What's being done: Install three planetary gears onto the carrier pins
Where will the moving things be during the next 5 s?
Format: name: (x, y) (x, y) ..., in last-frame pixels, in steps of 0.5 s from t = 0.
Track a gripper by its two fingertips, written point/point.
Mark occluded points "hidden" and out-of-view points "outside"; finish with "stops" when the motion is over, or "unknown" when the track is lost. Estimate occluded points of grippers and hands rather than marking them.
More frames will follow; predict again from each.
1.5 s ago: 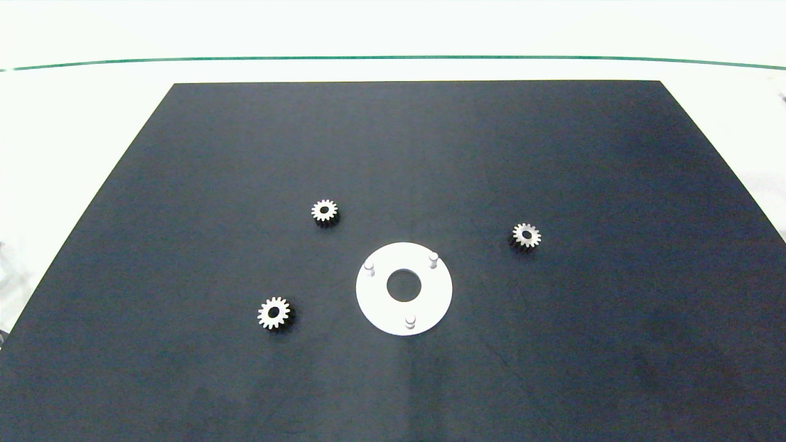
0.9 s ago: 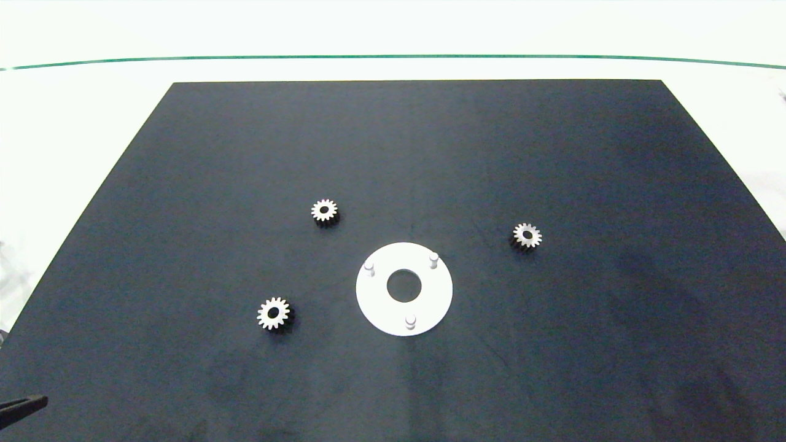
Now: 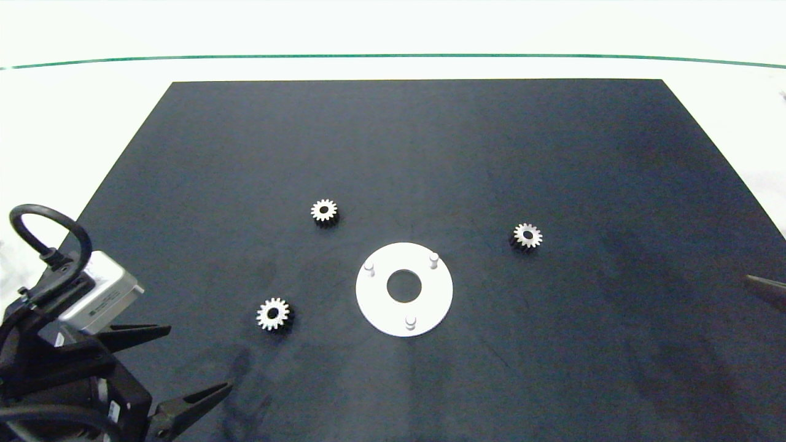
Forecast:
robot's left gripper: (162, 334)/(224, 385) (202, 319)/(261, 367) (226, 315)/(282, 362) (246, 304)/(300, 346) (253, 303)/(306, 343) (258, 301)/(304, 336) (262, 305)/(300, 334) (267, 309)/(296, 332) (273, 314)/(294, 331) (277, 318)/(290, 328) (280, 320)/(290, 328)

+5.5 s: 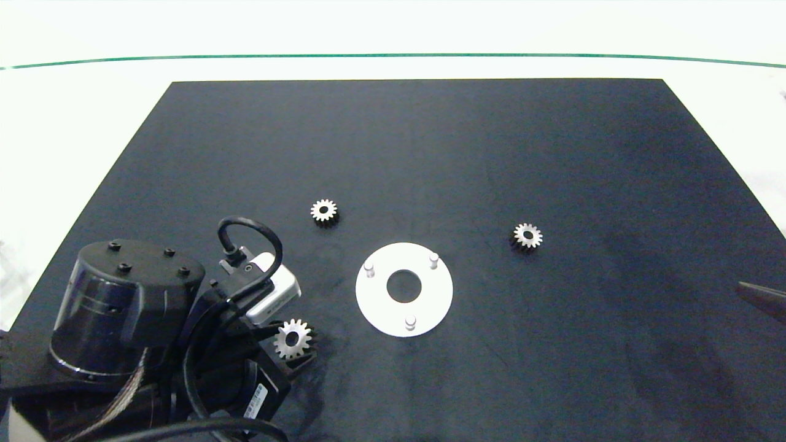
small silver gear: (293, 340) (330, 348) (366, 356) (387, 343) (404, 346) (414, 338) (424, 329) (425, 326) (422, 324) (419, 322) (415, 325)
robot's left gripper: (289, 335)/(300, 347) (327, 344)/(338, 359) (360, 345)/(370, 361) (380, 331)/(390, 348) (397, 334)/(405, 351) (414, 321)/(422, 337) (416, 319)/(424, 335) (415, 308)/(422, 323) (415, 311)/(422, 325) (409, 307)/(416, 321) (402, 315)/(408, 329)
robot's right gripper: (747, 283)/outside (753, 282)/outside (766, 284)/outside (772, 286)/outside (773, 287)/outside (780, 287)/outside (785, 287)/outside (782, 291)/outside (778, 296)/outside stops

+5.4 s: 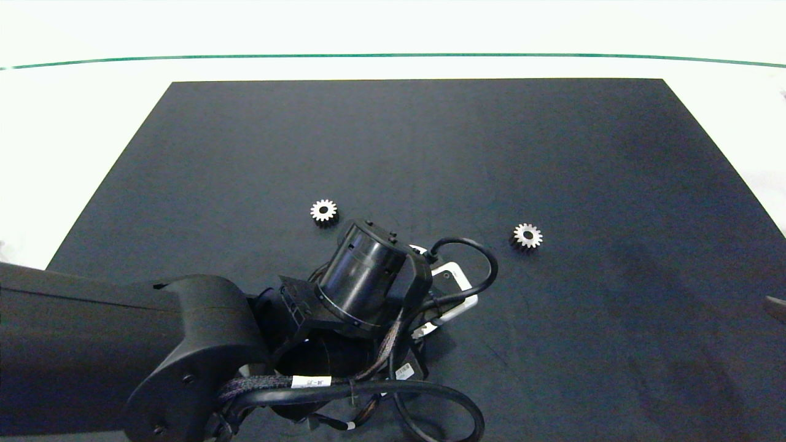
robot's left gripper: (404, 316)/(411, 330) (392, 288)/(426, 361) (392, 286)/(427, 359) (387, 271)/(423, 345) (387, 255)/(426, 330) (380, 245)/(418, 317) (376, 243)/(413, 314) (384, 250)/(419, 321) (376, 233)/(420, 300) (353, 212)/(417, 259) (363, 202)/(427, 230)
robot's right gripper: (776, 298)/outside (774, 299)/outside (773, 301)/outside (772, 302)/outside (774, 303)/outside (774, 303)/outside (774, 303)/outside (776, 303)/outside (773, 305)/outside (762, 301)/outside (761, 305)/outside

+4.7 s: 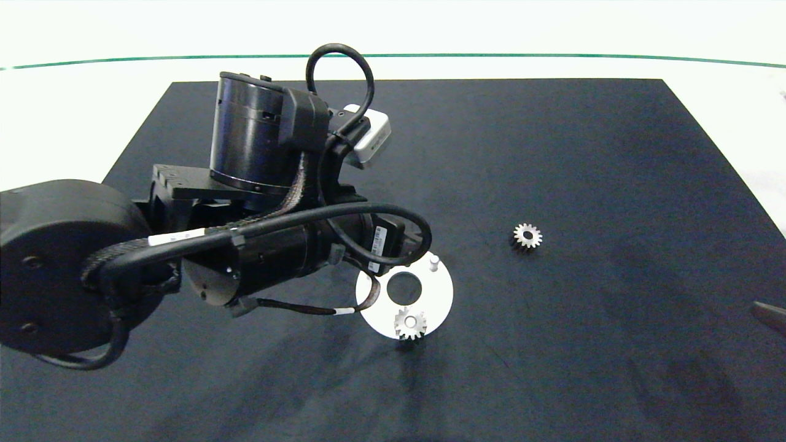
robot's left gripper: (354, 202)/(421, 237) (356, 203)/(416, 229) (313, 187)/(370, 208) (300, 191)/(356, 213) (302, 198)/(355, 219) (297, 204)/(349, 225) (301, 205)/(347, 223) (306, 206)/(344, 222) (312, 211)/(341, 223) (318, 212)/(340, 221) (324, 214)/(338, 220)

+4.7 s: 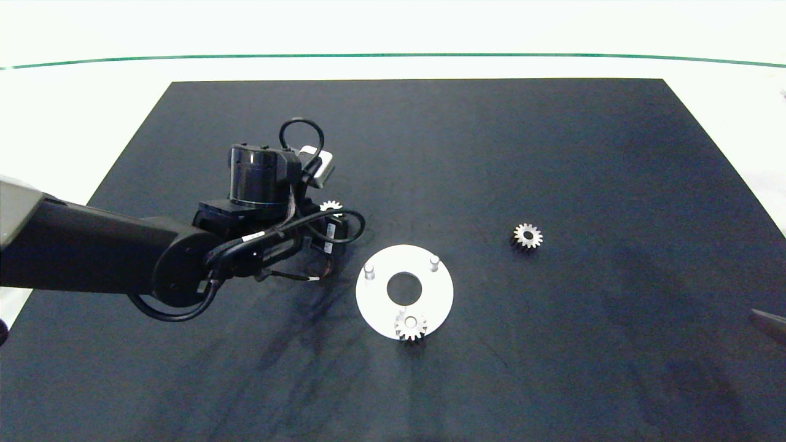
small silver gear: (330, 214) (328, 214) (326, 215) (325, 225) (330, 239) (341, 245) (353, 250) (357, 253) (358, 258) (360, 264) (367, 264)
robot's left gripper: (321, 212)/(341, 220) (325, 215)/(336, 220) (323, 217)/(333, 221) (317, 219)/(327, 224) (323, 236)/(335, 243) (333, 254)/(345, 261) (348, 250)/(360, 258) (353, 249)/(364, 256) (352, 257)/(363, 264) (354, 264)/(365, 271) (362, 265)/(373, 272)
robot's right gripper: (760, 310)/outside (761, 310)/outside (760, 311)/outside (760, 311)/outside (760, 312)/outside (759, 318)/outside (760, 318)/outside (762, 337)/outside (766, 344)/outside stops

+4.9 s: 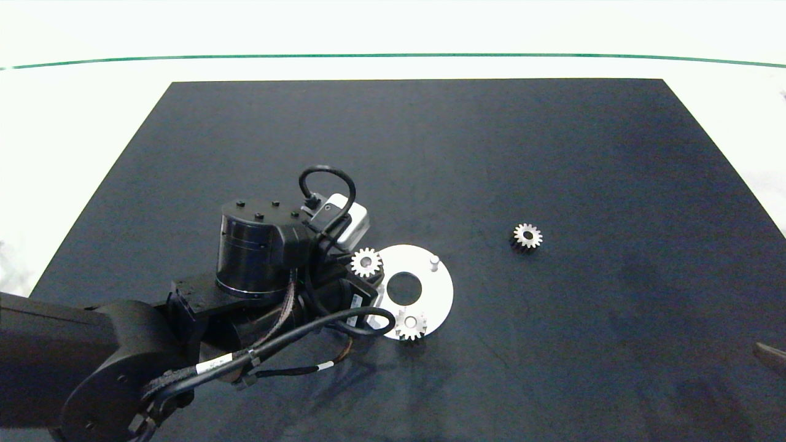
small silver gear: (366, 264) (371, 265) (376, 265) (376, 264) (384, 268) (402, 279) (405, 284) (405, 284) (405, 284) (405, 284) hidden
robot's left gripper: (361, 263)/(372, 270) (366, 266)/(377, 273) (369, 266)/(380, 273) (369, 265)/(380, 273) (346, 252)/(402, 288) (346, 248)/(403, 284) (357, 242)/(417, 281) (375, 256)/(440, 305) (375, 253)/(428, 311) (366, 263)/(414, 323) (378, 258)/(432, 322)

